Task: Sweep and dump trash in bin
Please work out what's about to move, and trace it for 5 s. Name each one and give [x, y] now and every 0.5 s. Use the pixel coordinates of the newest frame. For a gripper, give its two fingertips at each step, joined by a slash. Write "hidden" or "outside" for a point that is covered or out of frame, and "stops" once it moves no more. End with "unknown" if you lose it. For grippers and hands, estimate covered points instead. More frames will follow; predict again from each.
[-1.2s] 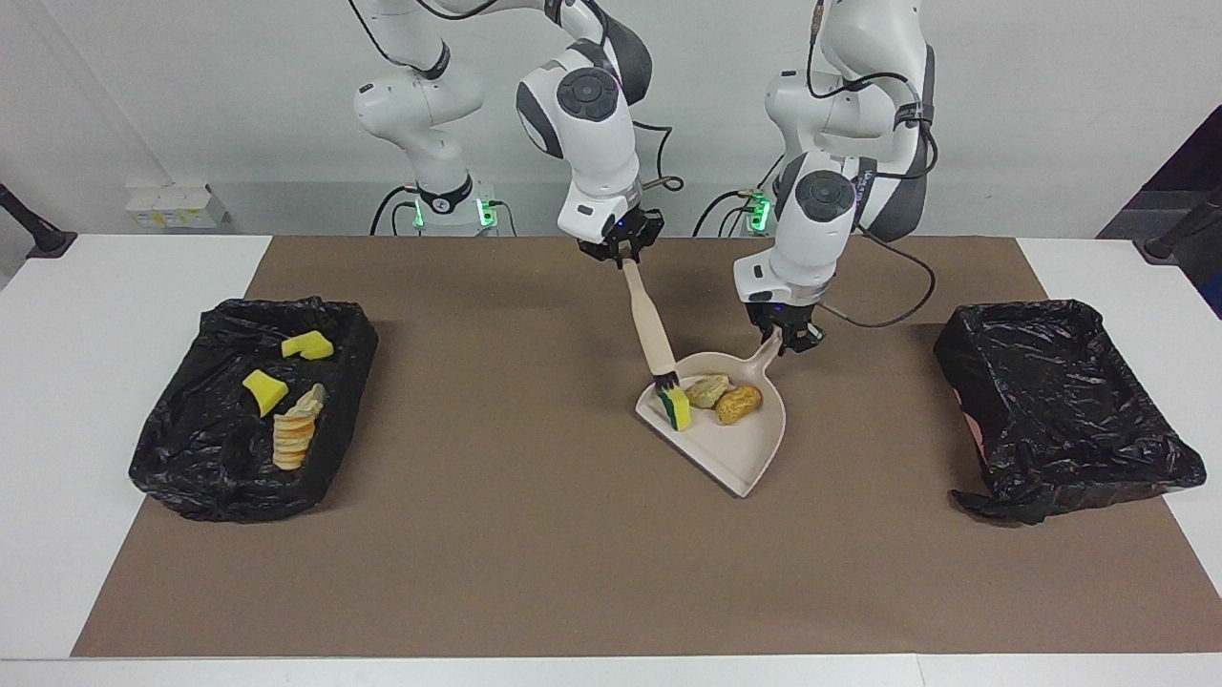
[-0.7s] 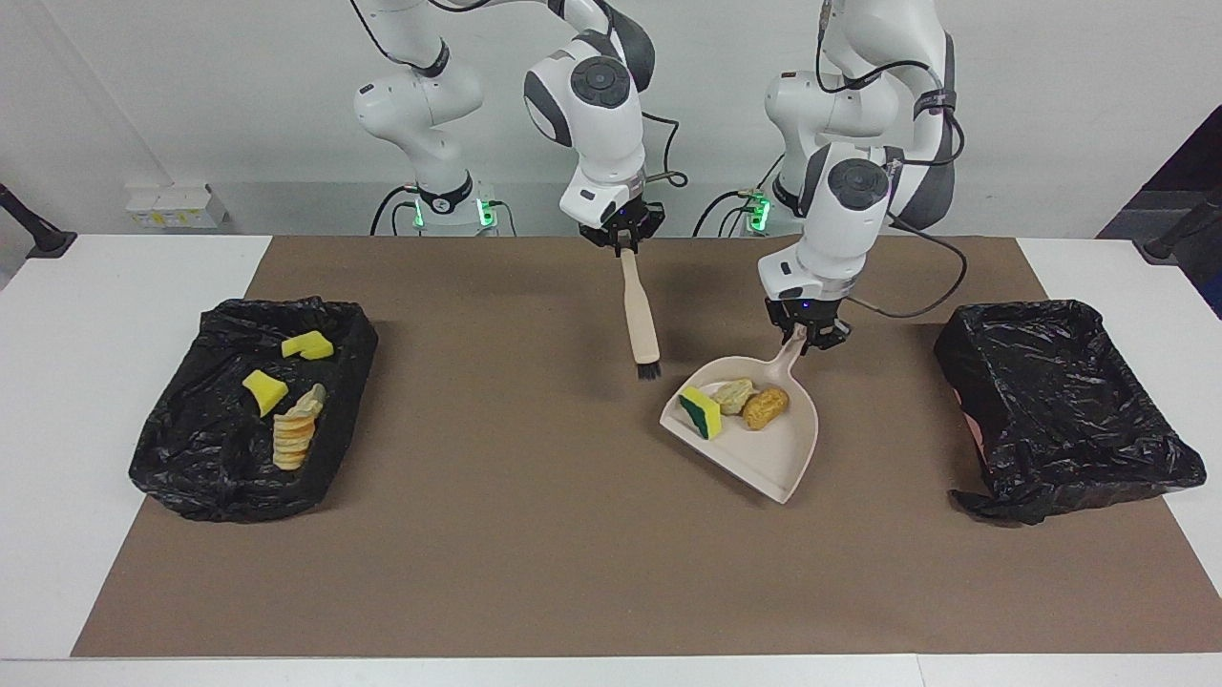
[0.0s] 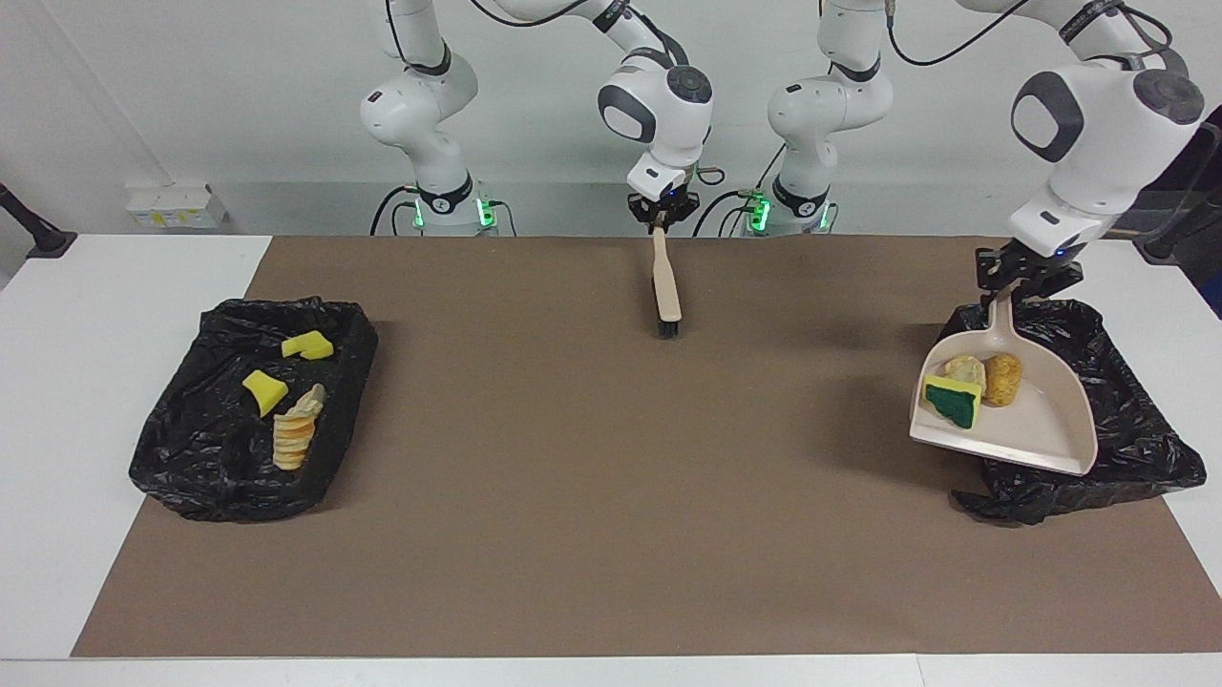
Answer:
beige dustpan: [1004, 397] [1103, 356] [1132, 352] [1143, 350] [1153, 369] [1133, 418] [1032, 460] [828, 449] [739, 460] [674, 467] [666, 466]
yellow-green sponge: [953, 399] [1043, 350] [1064, 352] [1050, 359] [1025, 367] stops
pale dumpling-like food piece: [964, 372] [1061, 329] [1092, 331] [1080, 336] [1054, 352] [1046, 362] stops
golden-brown bread roll: [1002, 380] [1105, 337] [1138, 339] [1118, 352] [1087, 386] hidden hidden [1079, 403] stops
robot's left gripper: [994, 301]/[1015, 305] [1110, 262]/[1134, 266] [1199, 255]/outside outside outside [1177, 323]/[1206, 329] [947, 357]/[970, 359] [754, 346]/[774, 347] [683, 382]/[701, 383] [656, 382]/[674, 382] [648, 383]/[697, 381]
robot's right gripper: [652, 232]/[664, 232] [652, 241]/[665, 240] [650, 243]/[664, 243] [646, 252]/[677, 251] [578, 247]/[619, 253] [445, 257]/[493, 275] [345, 298]/[390, 317] [264, 392]/[307, 412] [263, 416]/[305, 435] [258, 407]/[304, 425] [277, 307]/[338, 322]

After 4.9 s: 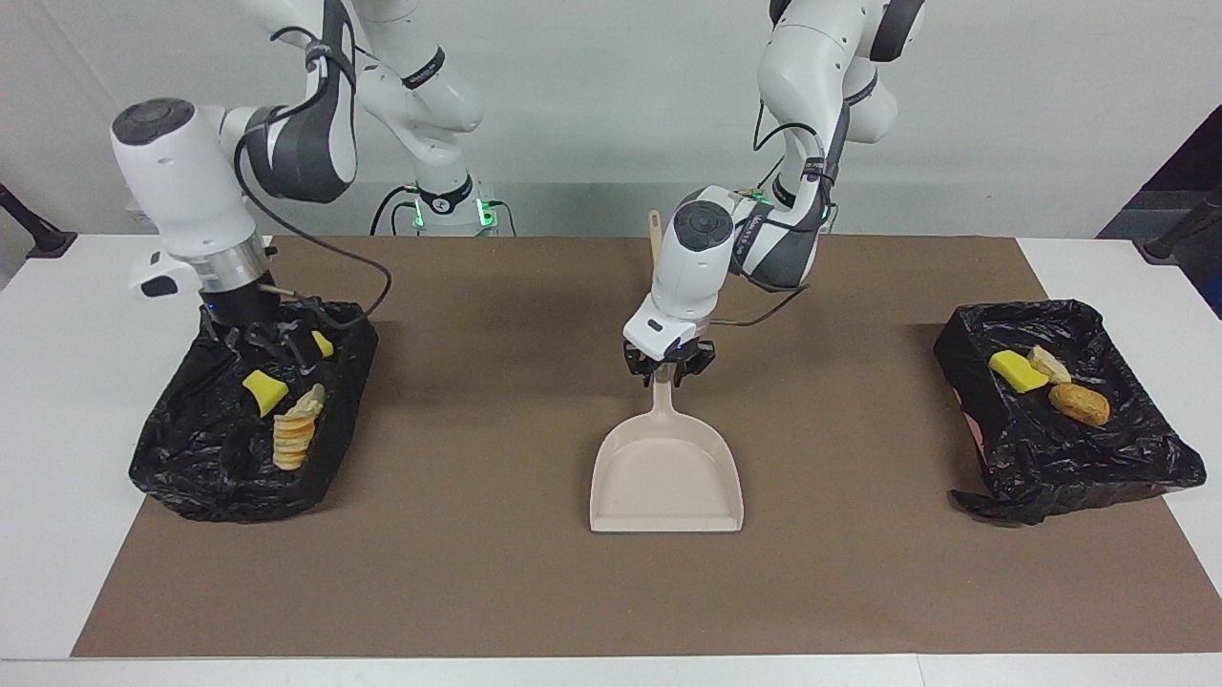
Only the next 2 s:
robot's left gripper: [645, 385]/[681, 384] [697, 372]/[751, 367] [816, 327]/[875, 326] [906, 295]/[967, 297] [929, 237]/[993, 240]
robot's right gripper: [264, 339]/[320, 355] [289, 257]/[352, 271] [327, 223]/[394, 234] stops

